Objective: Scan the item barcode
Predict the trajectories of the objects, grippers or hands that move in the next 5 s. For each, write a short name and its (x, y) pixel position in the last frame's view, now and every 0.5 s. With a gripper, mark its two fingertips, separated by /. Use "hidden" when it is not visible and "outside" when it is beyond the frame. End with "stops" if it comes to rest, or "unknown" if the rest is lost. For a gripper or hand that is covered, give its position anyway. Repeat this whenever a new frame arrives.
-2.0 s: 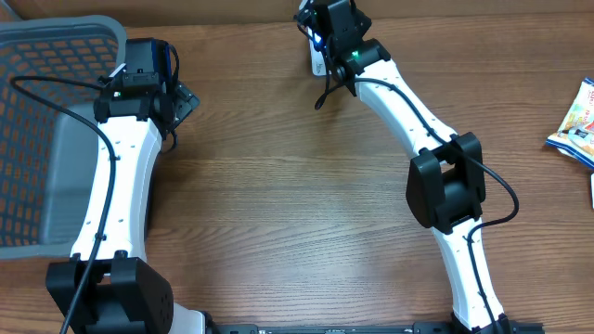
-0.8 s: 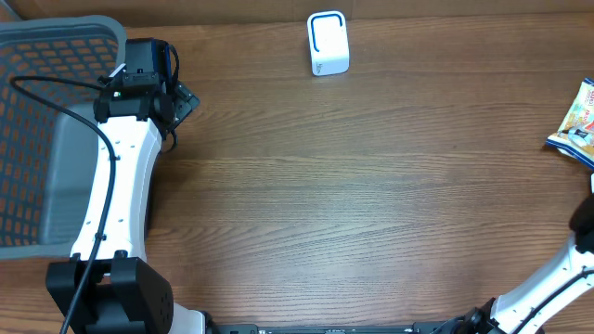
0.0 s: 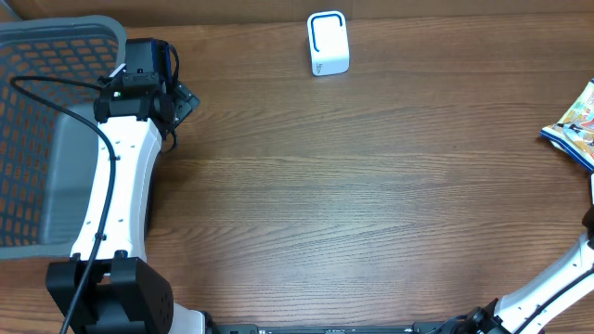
robot's right gripper: outside outside outside (515, 129)/(563, 169) (490, 147)/(536, 185) (485, 146)/(531, 183) (427, 157)/(475, 158) (421, 191)/(466, 182) (434, 194)/(479, 189) (440, 188)/(487, 183) (442, 188)/(489, 185)

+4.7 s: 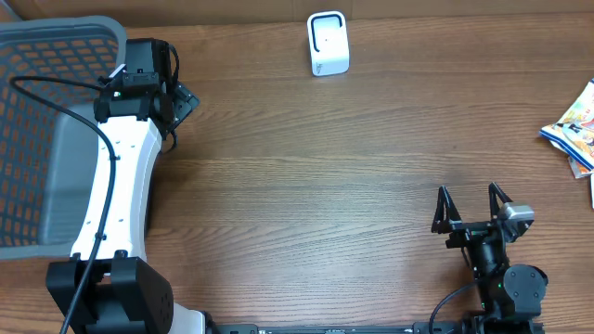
gray plastic basket: (67, 137) (67, 137) (67, 137) (67, 137) (70, 140) (75, 144) stops
robot's left gripper: (141, 139)/(175, 104) (141, 139)/(175, 104) (141, 139)/(175, 104) (141, 139)/(175, 104) (137, 127)/(178, 93) (149, 73)/(201, 53) (183, 98)/(232, 85) (204, 110)/(214, 108) (182, 161)/(182, 161) (141, 173)/(141, 173) (129, 143)/(129, 143)

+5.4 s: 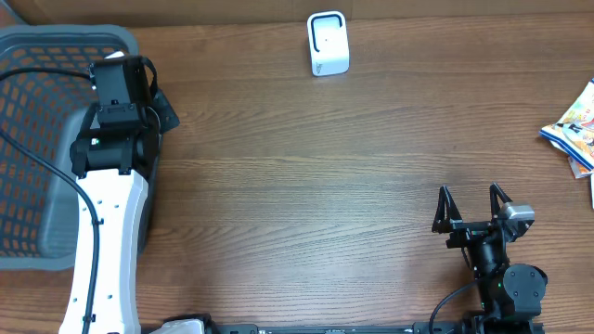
robot's left gripper: (142, 110)/(142, 110) (134, 126)/(135, 126) (124, 127)/(124, 127) (163, 90)/(163, 90) (192, 154)/(195, 154) (165, 215)/(211, 203) (164, 214)/(210, 203) (163, 200)/(211, 193) stops

